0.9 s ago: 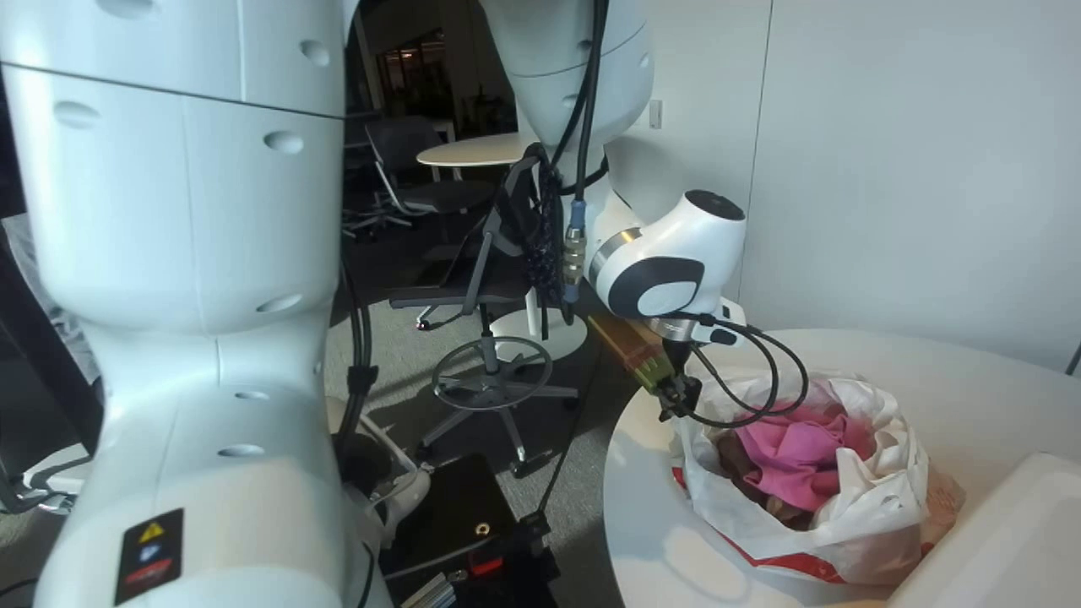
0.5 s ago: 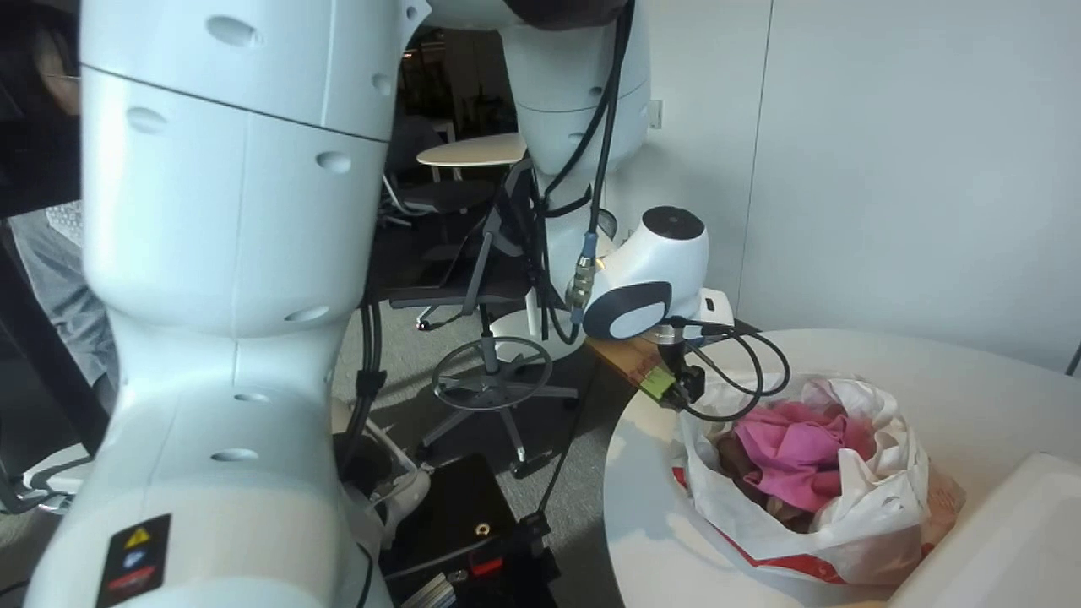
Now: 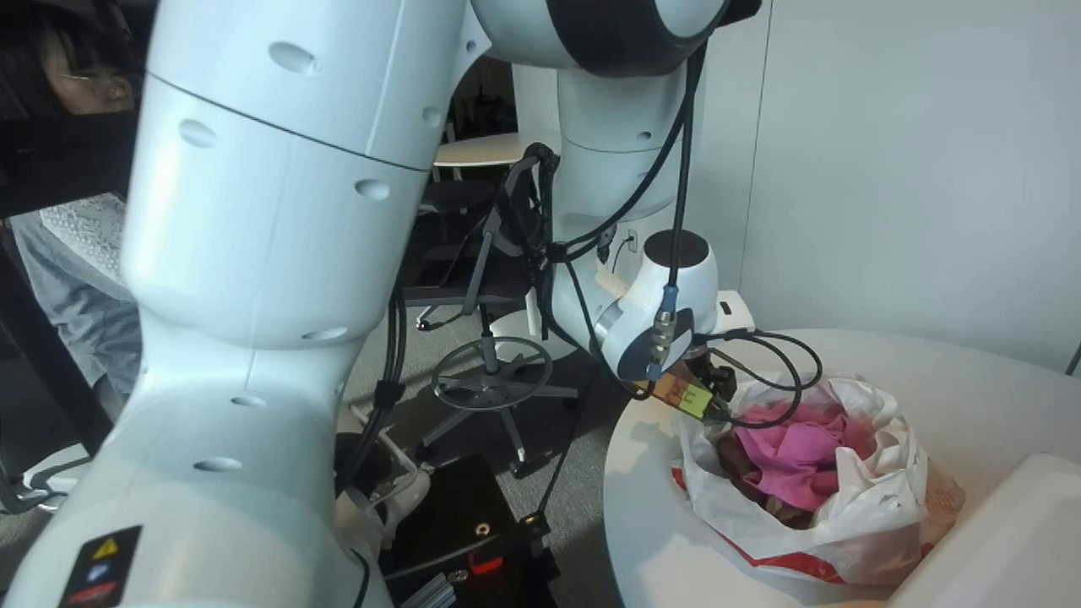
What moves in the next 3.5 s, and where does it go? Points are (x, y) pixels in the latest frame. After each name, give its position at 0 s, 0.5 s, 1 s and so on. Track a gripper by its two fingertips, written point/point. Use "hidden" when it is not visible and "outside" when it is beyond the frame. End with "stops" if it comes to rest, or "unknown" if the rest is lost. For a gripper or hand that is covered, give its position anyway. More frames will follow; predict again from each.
gripper: (707, 395)/(660, 373) (720, 428)/(679, 408) (709, 431)/(697, 423) (731, 439)/(725, 431) (750, 379)/(746, 370) (783, 328)/(781, 316) (840, 370)/(824, 329) (859, 390)/(828, 339)

